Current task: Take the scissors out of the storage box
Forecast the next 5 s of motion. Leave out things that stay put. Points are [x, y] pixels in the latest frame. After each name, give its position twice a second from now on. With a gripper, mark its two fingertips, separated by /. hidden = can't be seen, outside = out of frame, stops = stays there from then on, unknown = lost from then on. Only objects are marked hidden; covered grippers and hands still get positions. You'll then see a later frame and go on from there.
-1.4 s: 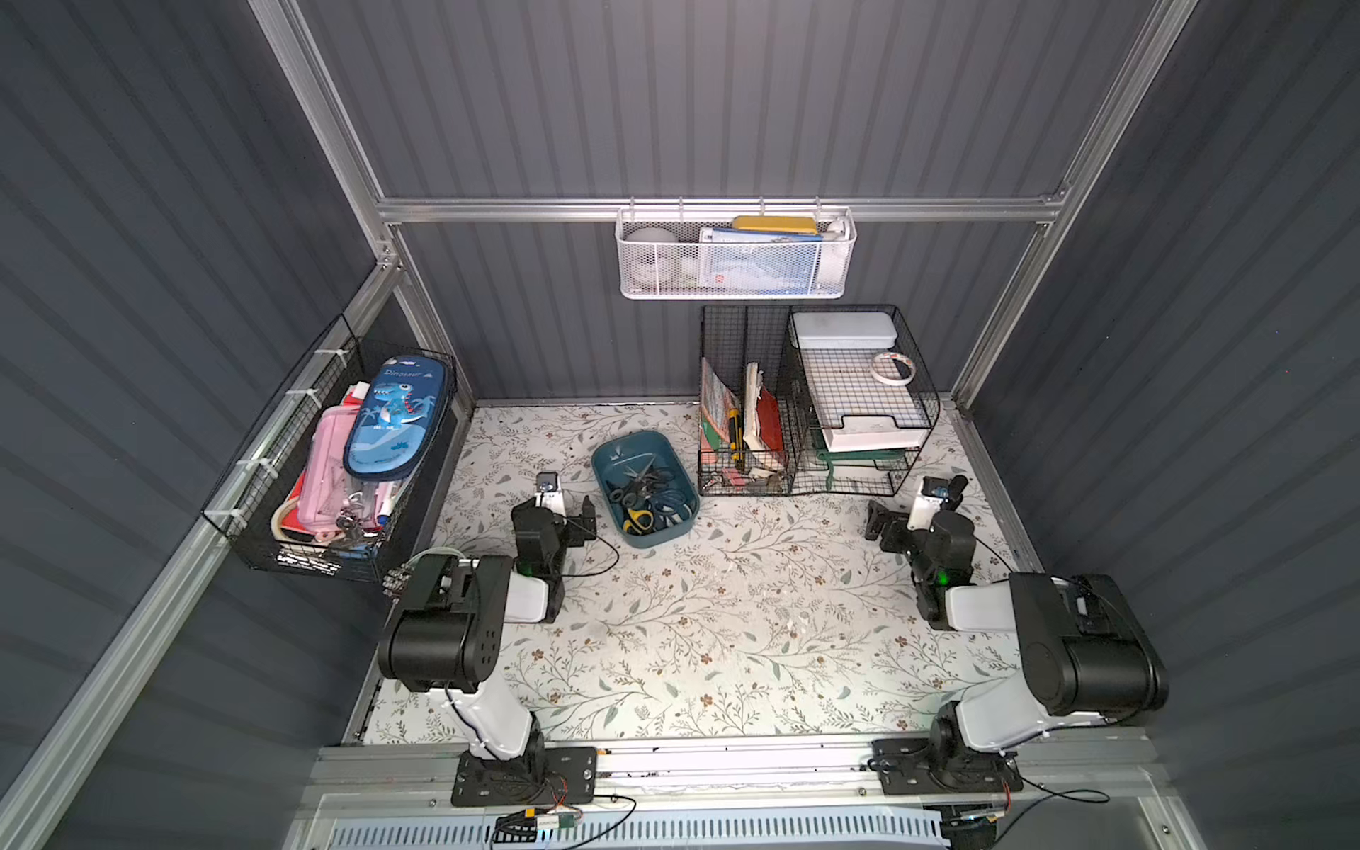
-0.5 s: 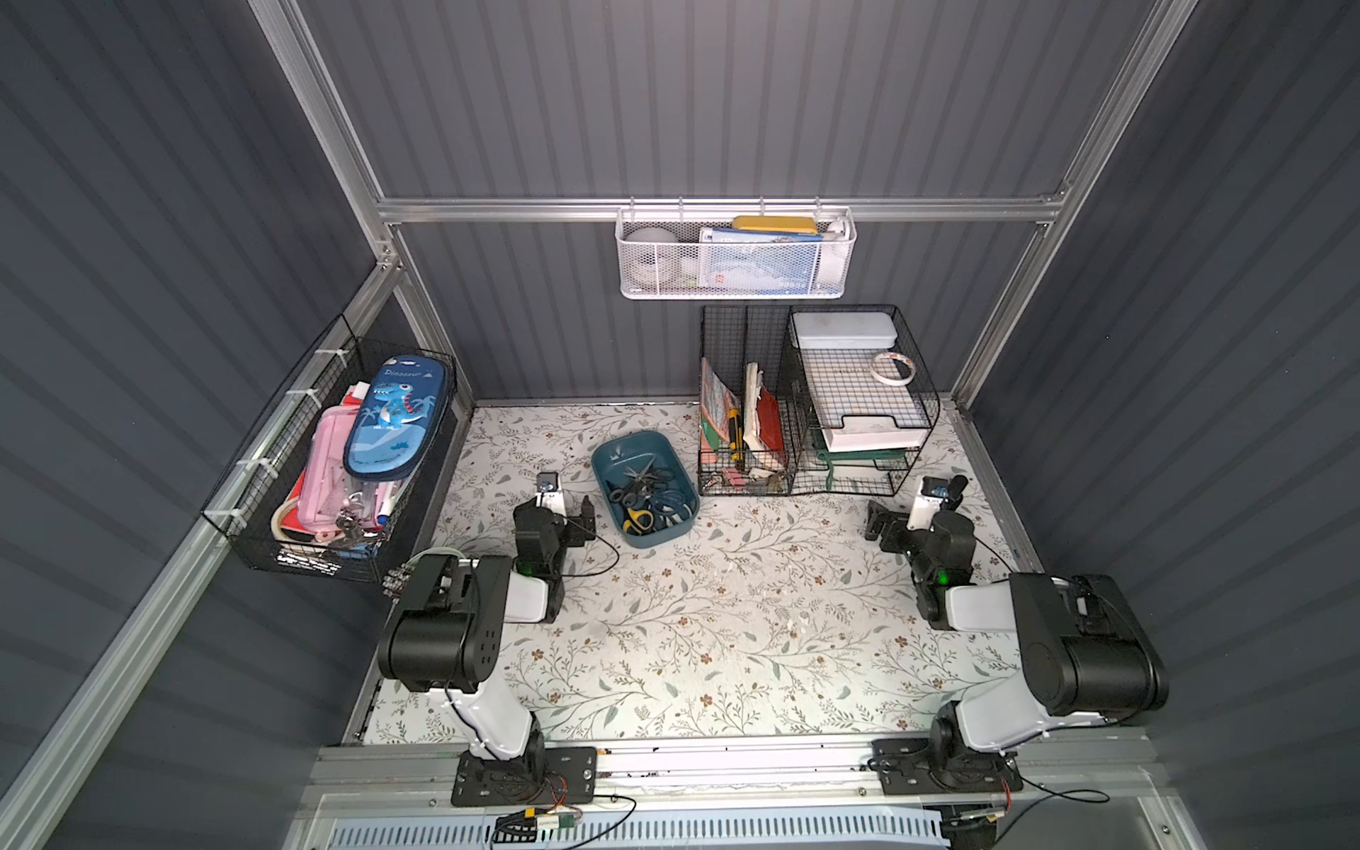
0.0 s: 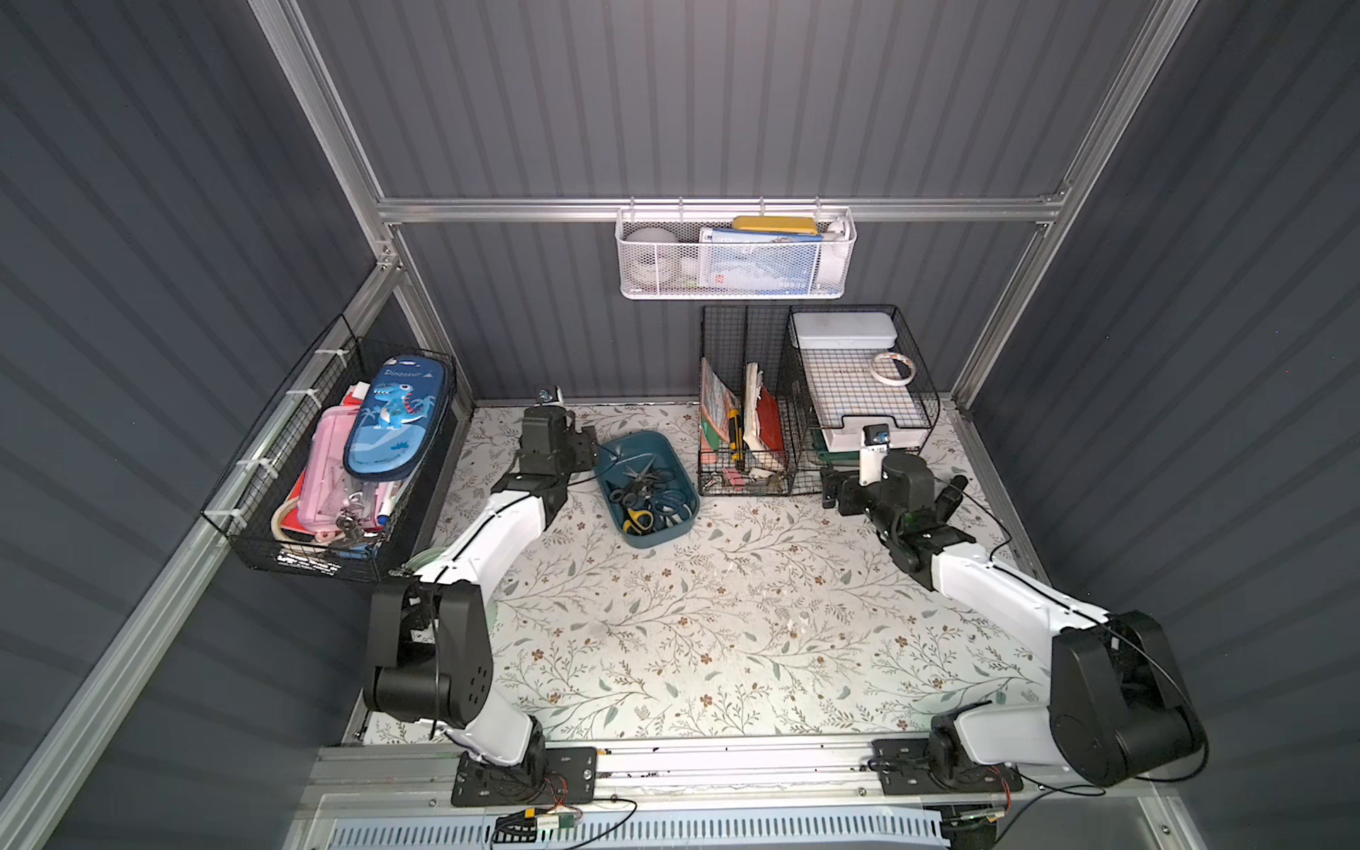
robot's left gripper: [544, 440]/[585, 435] [608, 464]/[628, 462] [622, 483]/[636, 482] [628, 491]/[640, 490] [629, 491]/[639, 491] [637, 490]/[640, 490] [643, 470]/[644, 470] [649, 478]/[649, 478] [640, 457]/[652, 456] [632, 488]/[642, 490] [629, 502]/[639, 504]
robot's right gripper: [824, 470]/[873, 463] [770, 486]/[813, 477] [743, 504]/[783, 495] [738, 501]/[778, 492] [738, 504]/[778, 495] [738, 506]/[779, 496] [738, 504]/[778, 495] [714, 463]/[746, 466] [690, 467]/[719, 473] [695, 481]/[725, 486] [695, 482]/[725, 487]

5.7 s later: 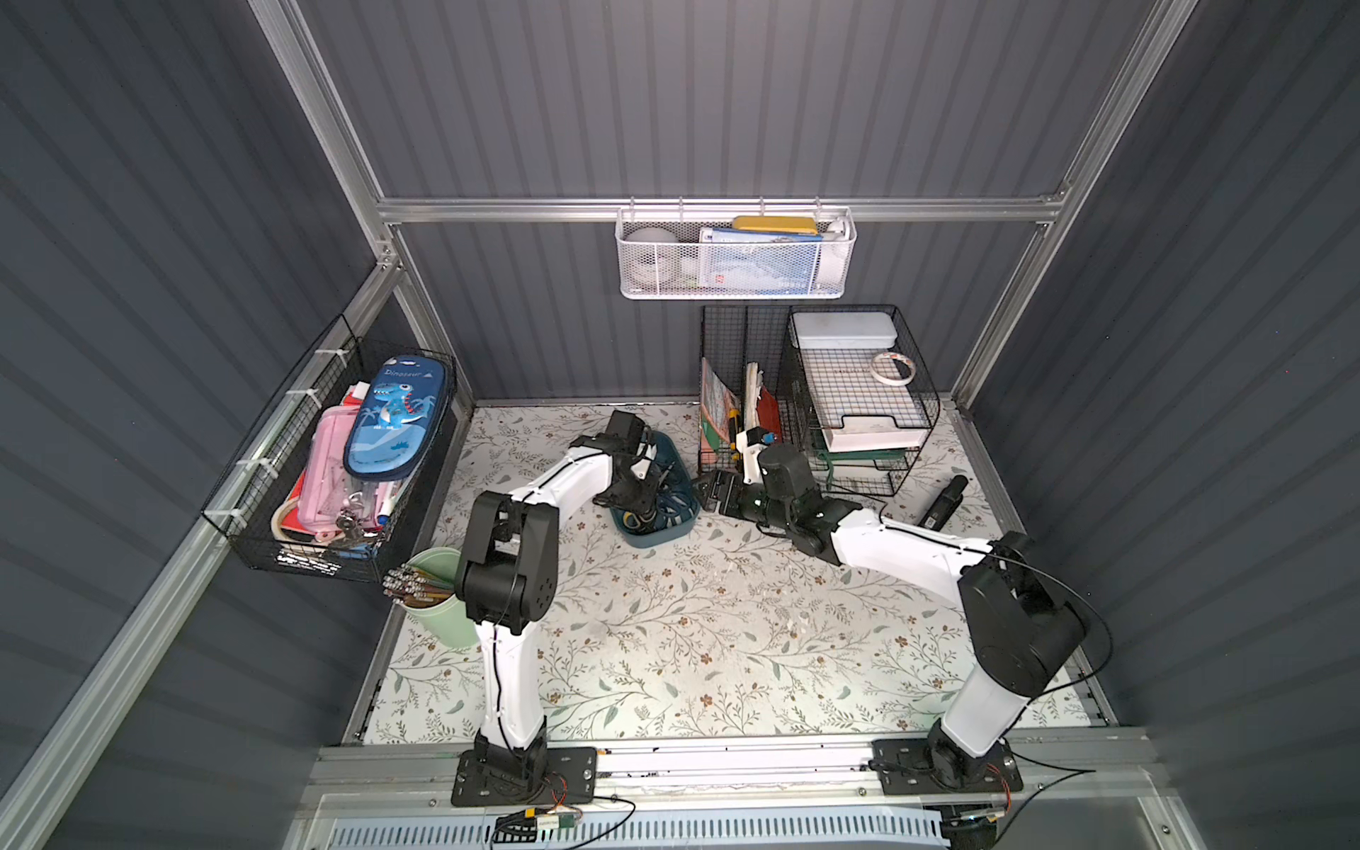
black scissors: [648, 499] [648, 499] [648, 499] [663, 480] [675, 473] [681, 473] [696, 485] [775, 538] [800, 585] [813, 583] [812, 589]
robot's left gripper: [635, 503]/[647, 506] [632, 508]/[644, 512] [635, 508]/[642, 510] [649, 487]/[656, 488] [662, 484]/[669, 485] [659, 484]/[669, 486] [646, 465]/[674, 472] [610, 452]/[657, 457] [586, 450]/[638, 451] stops
robot's right gripper: [690, 485]/[720, 490] [689, 487]/[719, 492] [686, 485]/[716, 490] [677, 473]/[700, 477] [664, 462]/[678, 465] [662, 468]/[665, 469] [678, 485]/[681, 486] [780, 539]/[784, 540] [794, 584]/[798, 585] [810, 580]/[813, 582] [814, 583]/[825, 586]

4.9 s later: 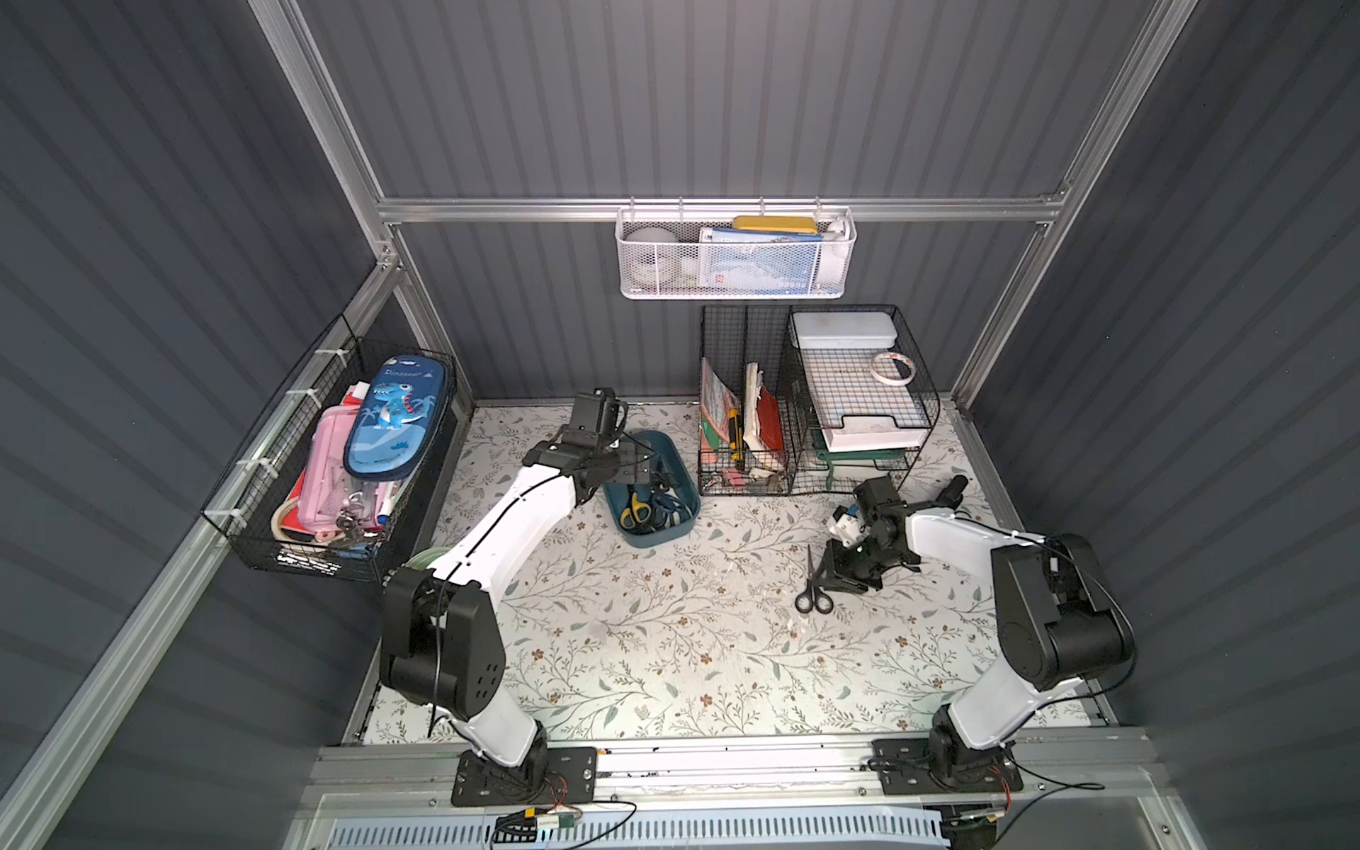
blue-handled scissors: [659, 501] [659, 501] [659, 501] [659, 501] [659, 501] [655, 489] [667, 474] [691, 470] [699, 474] [703, 474] [744, 522]
robot's left gripper: [588, 457]/[639, 459] [604, 475]/[639, 477] [635, 494]/[659, 492] [648, 510]/[661, 508] [649, 508]/[653, 508] [632, 489]/[636, 488] [656, 474]/[660, 474] [674, 469]/[677, 470] [681, 477]/[684, 477] [663, 470]/[682, 473] [632, 461]/[665, 463]
robot's right gripper: [813, 583]/[824, 586] [816, 565]/[829, 567] [779, 552]/[792, 552] [779, 553]/[791, 553] [779, 555]/[792, 555] [769, 547]/[782, 546] [719, 509]/[735, 507] [698, 490]/[715, 487] [691, 485]/[701, 484] [699, 487]/[704, 487] [740, 526]/[745, 527]

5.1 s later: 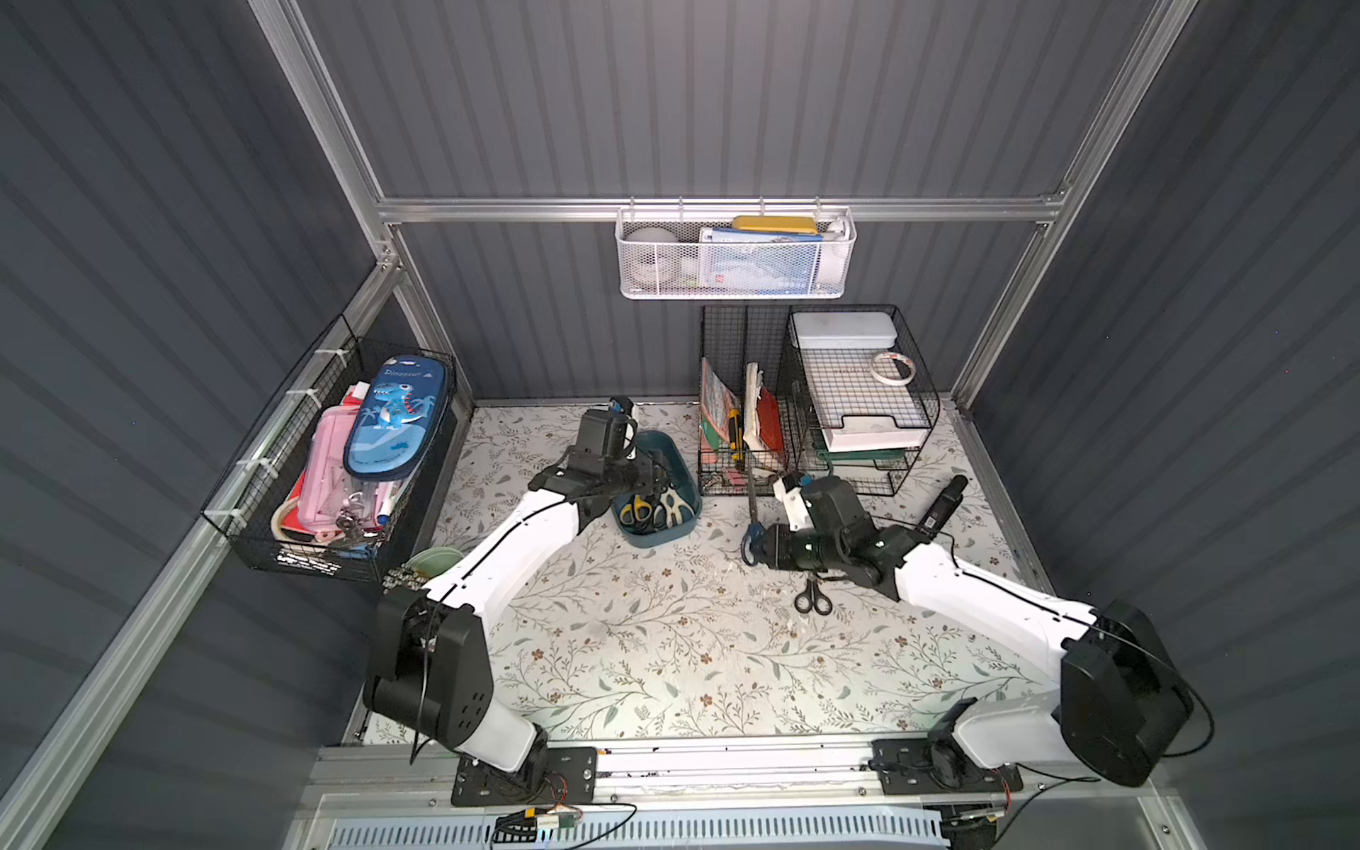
blue-handled scissors: [752, 531] [759, 571] [752, 576] [750, 578] [763, 586] stops
robot's left gripper: [624, 462]/[660, 463] [599, 465]/[649, 463] [599, 465]/[650, 463] [599, 466]/[649, 464] [599, 468]/[649, 466] [600, 469]/[649, 468] [620, 496]/[650, 497] [636, 484]/[658, 483] [646, 484]/[660, 482] stops
robot's right gripper: [751, 545]/[756, 545] [756, 590]/[762, 590] [751, 592]/[756, 593] [748, 594]/[755, 595] [761, 601]/[778, 603] [765, 605]/[787, 604] [763, 565]/[783, 563] [753, 573]/[771, 570] stops

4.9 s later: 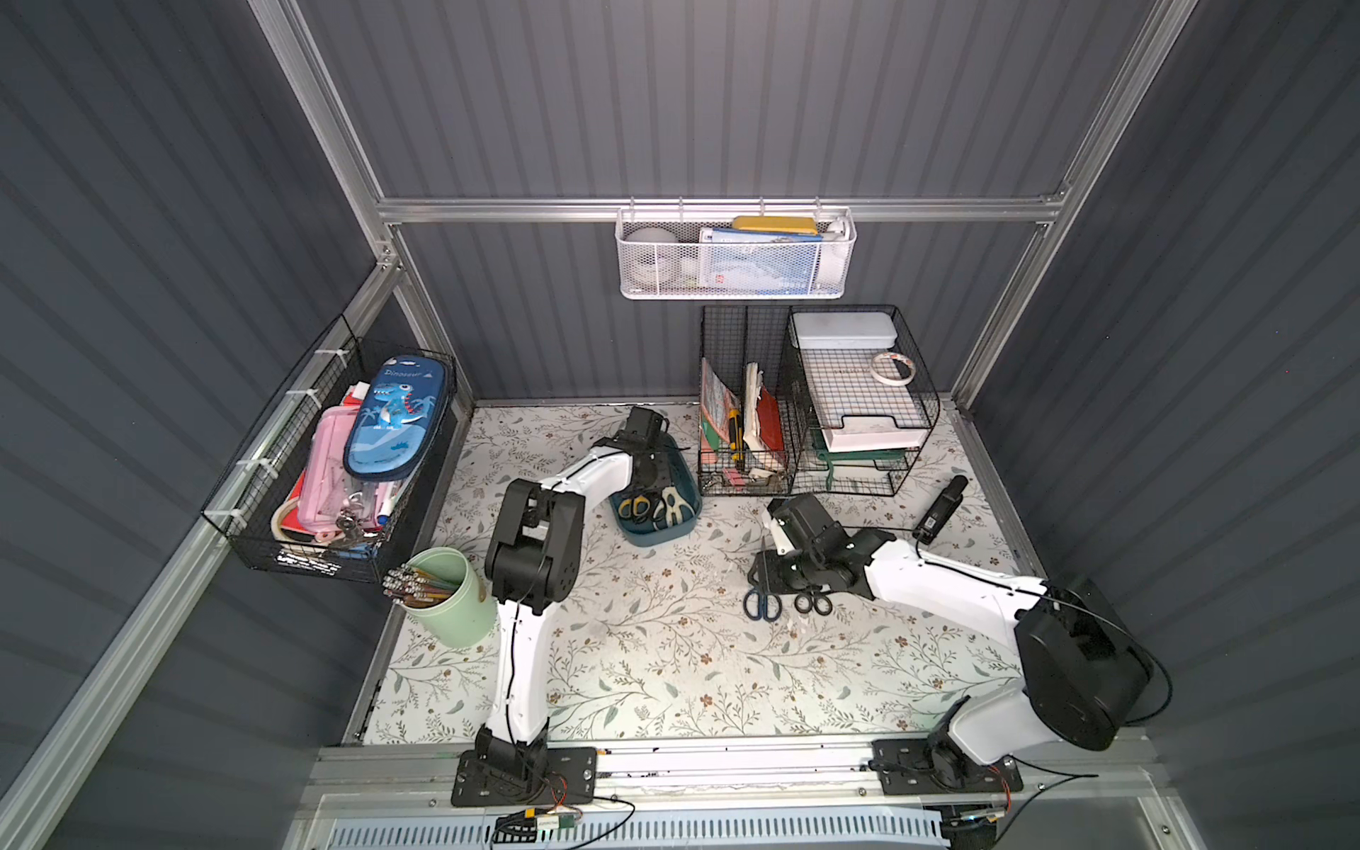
small black-handled scissors: [652, 480] [652, 472] [667, 482] [686, 491] [693, 501] [702, 565] [701, 586] [708, 590] [713, 599] stops
robot's left gripper: [651, 480]/[652, 480] [644, 468]/[645, 467] [649, 482]/[651, 482] [665, 493]/[666, 493] [651, 490]/[670, 491] [623, 483]/[645, 482] [624, 484]/[645, 482] [622, 484]/[643, 482] [622, 481]/[643, 479] [626, 486]/[646, 485] [636, 482]/[652, 481]
robot's right gripper: [749, 577]/[767, 576] [739, 559]/[758, 557] [696, 494]/[715, 491] [675, 498]/[688, 495] [684, 505]/[686, 505] [714, 587]/[717, 587] [702, 595]/[704, 596] [706, 599]/[710, 600] [714, 608]/[729, 609] [721, 595]/[740, 593] [719, 569]/[738, 566]

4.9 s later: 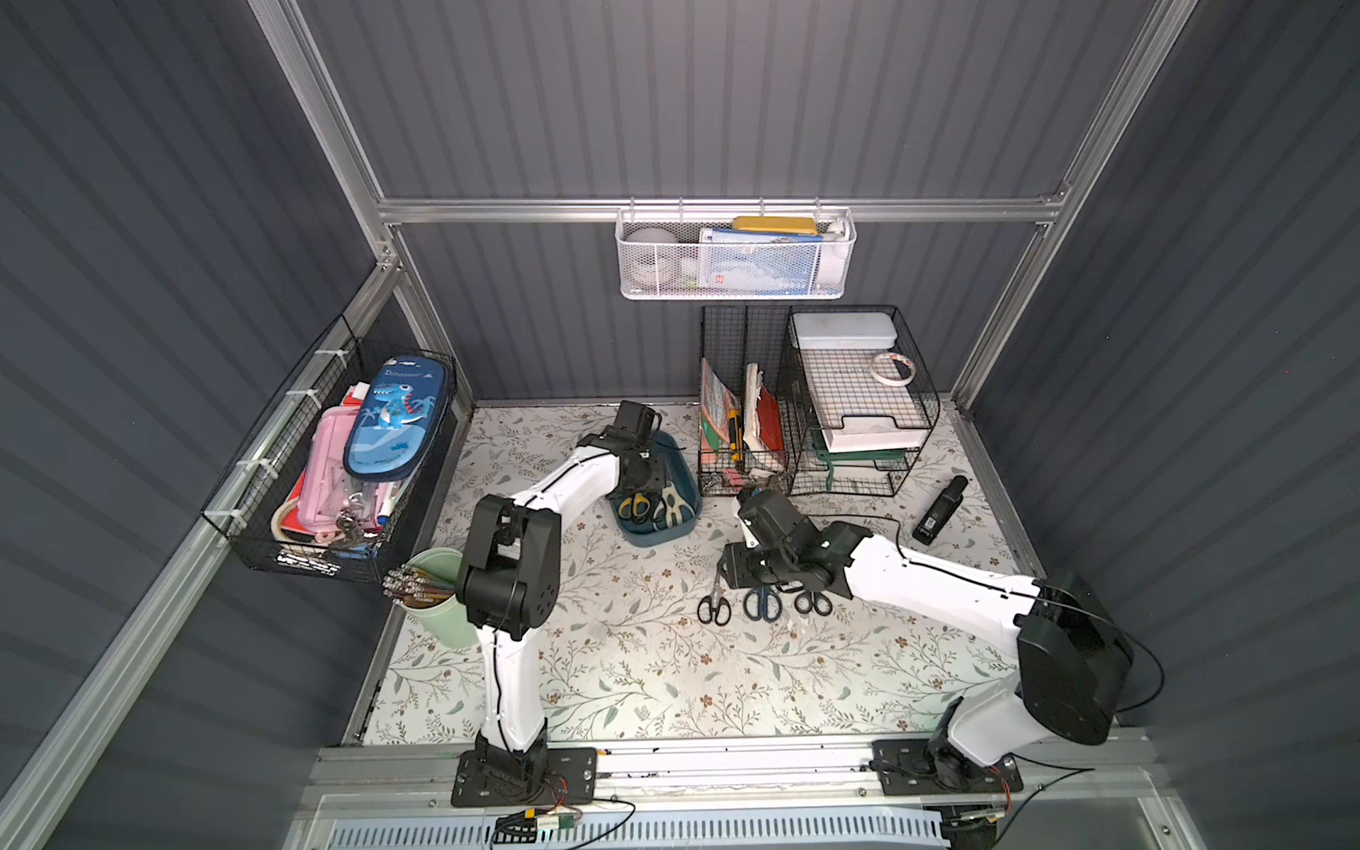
black and yellow scissors: [635, 504] [635, 504] hidden [640, 491] [640, 498] [640, 502] [640, 504] [640, 504] [643, 497] [656, 465] [674, 454]
robot's left gripper: [639, 479]/[654, 478] [639, 495]/[653, 495] [647, 508]/[655, 508] [641, 490]/[650, 489] [641, 503]/[651, 503] [639, 494]/[653, 494] [638, 496]/[651, 496] [642, 506]/[651, 506] [644, 502]/[648, 502] [649, 477]/[653, 477] [682, 485]/[685, 486]
robot's right gripper: [719, 567]/[738, 564] [716, 581]/[736, 577] [716, 580]/[735, 576] [714, 580]/[734, 577] [713, 581]/[733, 578] [711, 581]/[731, 577] [708, 579]/[727, 575] [708, 578]/[727, 575] [707, 578]/[726, 574] [717, 526]/[735, 526] [695, 453]/[711, 457]

